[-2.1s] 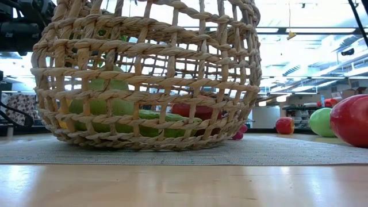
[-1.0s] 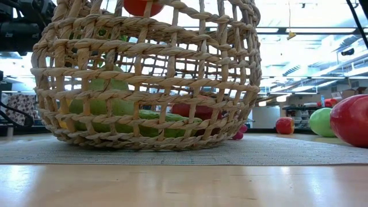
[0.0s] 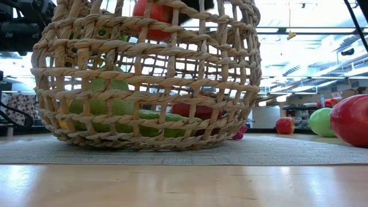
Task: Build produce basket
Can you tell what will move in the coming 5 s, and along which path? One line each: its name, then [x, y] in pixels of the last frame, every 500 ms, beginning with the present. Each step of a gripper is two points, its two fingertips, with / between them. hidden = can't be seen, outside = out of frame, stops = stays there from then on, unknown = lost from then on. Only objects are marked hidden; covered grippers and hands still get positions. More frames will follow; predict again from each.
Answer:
red tomato: [155, 18] [162, 20] [157, 16] [137, 59] [140, 78] [143, 97] [146, 113] stops
green cucumber: [158, 124] [158, 124] [158, 124] [158, 124] [171, 121] [185, 119] [195, 117] stops
large glossy red apple: [358, 121] [358, 121] [358, 121] [358, 121] [358, 121] [358, 121] [358, 121] [358, 121] [359, 121] [365, 122] [367, 122]
robot's right gripper: [169, 26]/[149, 21] [177, 35]/[148, 14] [177, 30]/[144, 15] [154, 75]/[134, 61] [152, 72]/[142, 65] [153, 5]/[154, 7] [195, 5]/[202, 11] [246, 38]/[255, 48] [316, 80]/[312, 89] [347, 121]/[337, 125] [347, 128]/[335, 128]

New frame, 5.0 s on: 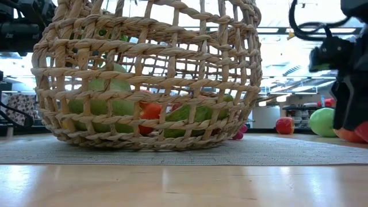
robot's right gripper: [347, 128]/[335, 128] [357, 53]/[335, 77] outside outside outside outside outside outside outside/[321, 19] outside outside

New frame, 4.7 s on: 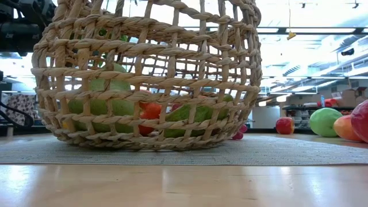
dark red round fruit: hidden hidden hidden hidden hidden hidden hidden [167, 64] [170, 80] [165, 95] [165, 103]
robot's right gripper: outside outside outside outside outside outside outside/[147, 19] [150, 57]/[166, 63] [152, 64]/[169, 69] [153, 64]/[169, 68] outside/[174, 0]

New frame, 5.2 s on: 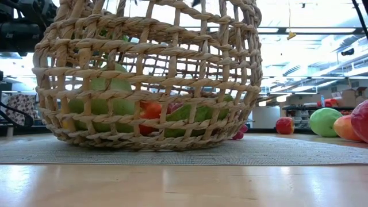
red and yellow apple: [285, 126] [285, 126] [285, 126] [285, 126] [283, 126] [273, 126] [272, 126] [270, 126] hidden hidden hidden
robot's right gripper: outside/[193, 6] [236, 44]/[249, 44] [274, 96]/[291, 92] [273, 116]/[291, 111] [273, 123]/[291, 118] [268, 129]/[285, 124] [264, 129]/[280, 125] [265, 129]/[277, 126] [270, 120]/[281, 117] [241, 52]/[250, 61] outside

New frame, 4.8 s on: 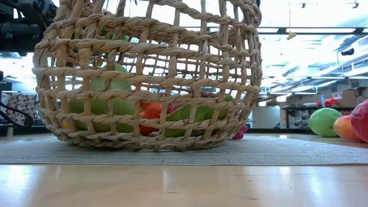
red and yellow apple: hidden hidden hidden hidden [164, 5] [156, 1] [152, 1] hidden hidden [140, 0] [146, 56]
robot's right gripper: outside outside outside outside [177, 2]/[161, 2] [168, 4]/outside outside/[162, 8] outside outside outside/[142, 3] [144, 44]/[157, 70]

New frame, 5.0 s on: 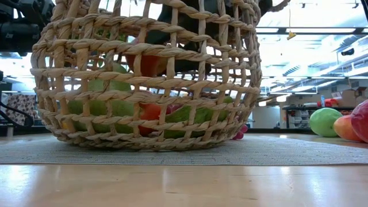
red and yellow apple: [146, 56] [146, 59] [154, 85] [162, 111] [164, 116] stops
large glossy red apple: [367, 121] [367, 121] [367, 121] [367, 121] [367, 121] [367, 121] [367, 121] [367, 120] [367, 113] [367, 109] hidden
robot's right gripper: [144, 44]/[157, 70] [143, 45]/[156, 71] outside/[150, 8] outside outside outside/[364, 28] outside outside outside [355, 90]/outside outside

